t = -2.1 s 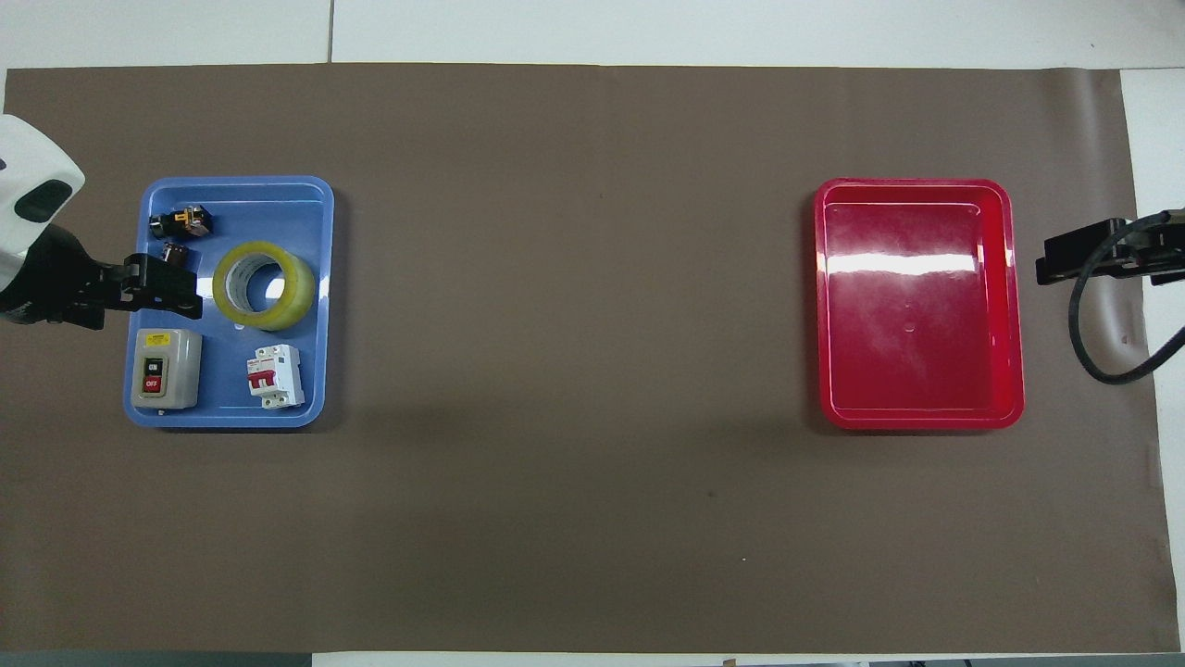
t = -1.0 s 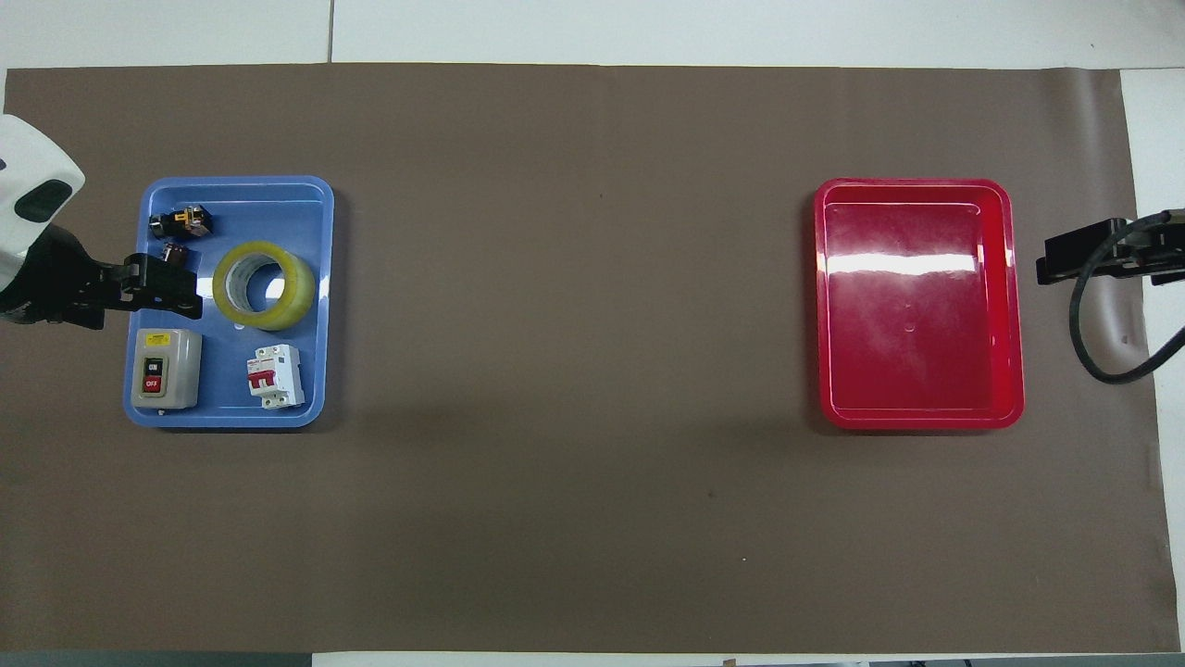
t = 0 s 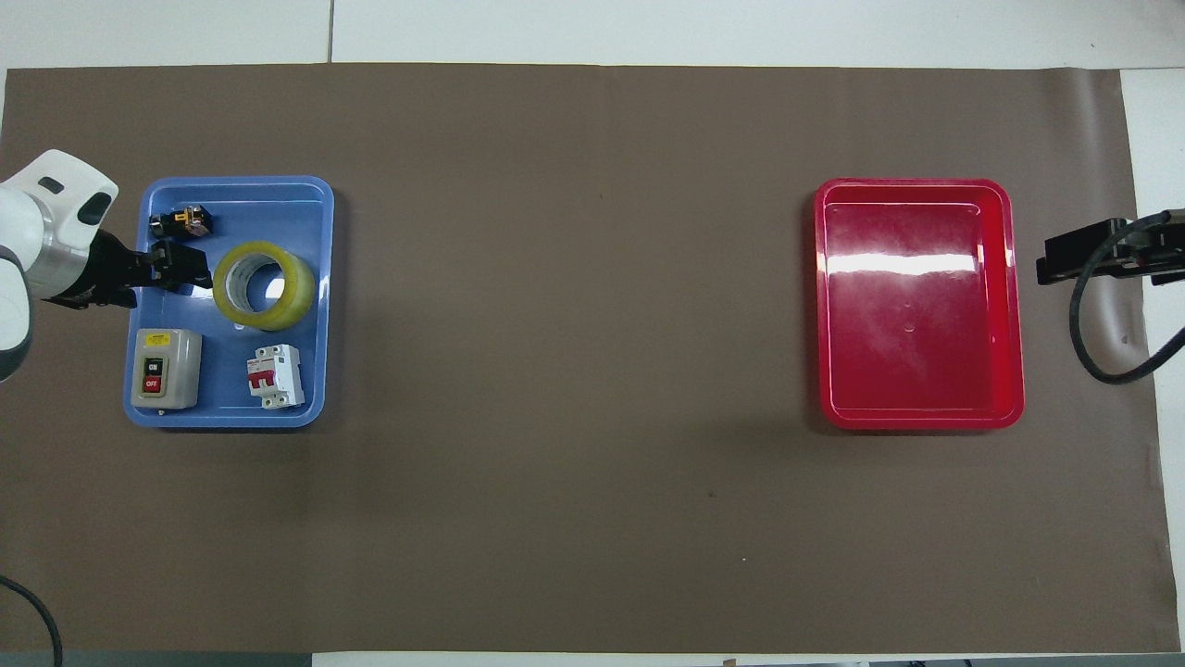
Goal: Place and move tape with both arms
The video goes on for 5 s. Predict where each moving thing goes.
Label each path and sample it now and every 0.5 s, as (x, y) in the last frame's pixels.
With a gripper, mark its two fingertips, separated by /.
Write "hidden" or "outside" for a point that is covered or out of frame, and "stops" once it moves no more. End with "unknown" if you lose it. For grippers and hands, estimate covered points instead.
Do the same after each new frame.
yellow tape roll: (263, 285) (263, 285) (276, 283) (380, 243) (546, 275) (580, 291) (570, 285) stops
robot's left gripper: (196, 275)/(123, 294) (241, 283)/(181, 299) (238, 288)/(223, 292) (313, 241)/(297, 247) (534, 284)/(520, 290) (553, 296)/(535, 304) (405, 224)/(334, 259) (175, 273)/(81, 297) (188, 317)/(91, 335) (187, 311)/(90, 327) (193, 302)/(95, 317)
robot's right gripper: (1157, 270)/(1049, 270) (1157, 270)/(1049, 270) (1157, 270)/(1049, 270) (1157, 270)/(1049, 270) (1165, 272)/(1057, 270) (1160, 266)/(1053, 265) (1107, 269)/(1006, 276) (820, 253)/(736, 252) (665, 244)/(595, 245) (643, 270)/(578, 279) (642, 272)/(582, 289)

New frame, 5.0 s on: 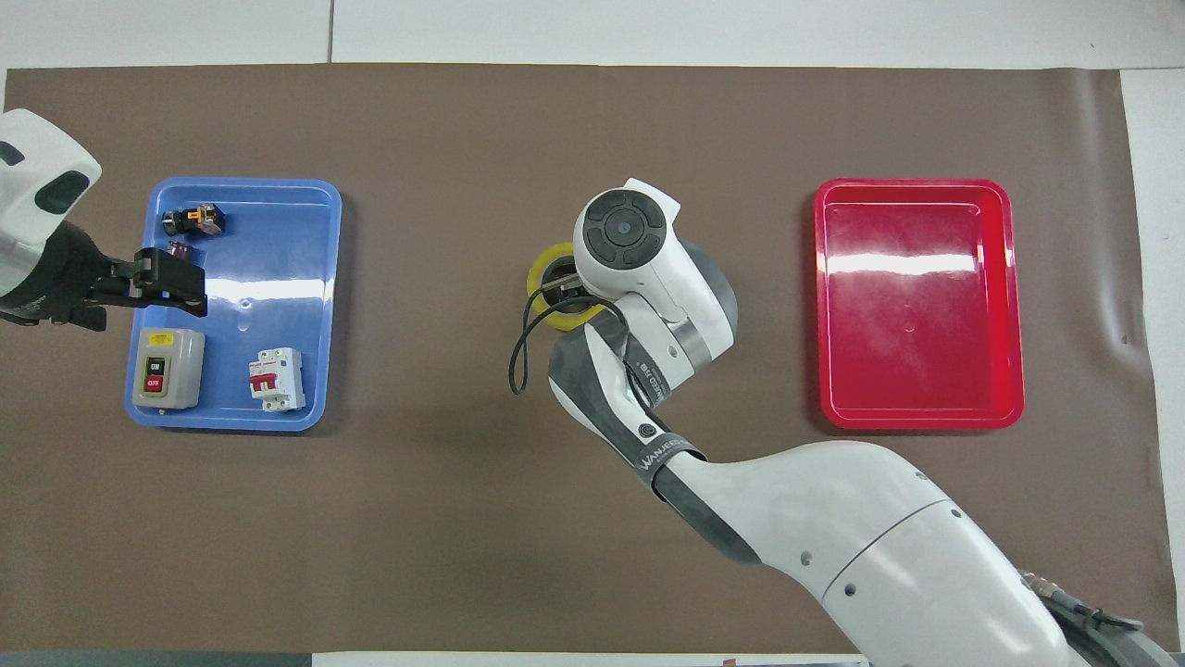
yellow tape roll: (570, 285) (574, 284) (659, 239) (852, 222) (930, 267) (930, 301) (922, 313) stops
robot's left gripper: (192, 302)/(95, 316) (167, 297)/(69, 316) (169, 297)/(72, 315) (159, 297)/(60, 315) stops
robot's right gripper: (642, 272)/(582, 289) (621, 282)/(595, 290) (696, 238)/(680, 241) (911, 210)/(894, 215) (971, 260)/(956, 266) (959, 292)/(945, 297) (970, 290)/(937, 303) (1071, 256)/(989, 261) outside/(1091, 277) outside/(1087, 289) outside/(1081, 293)

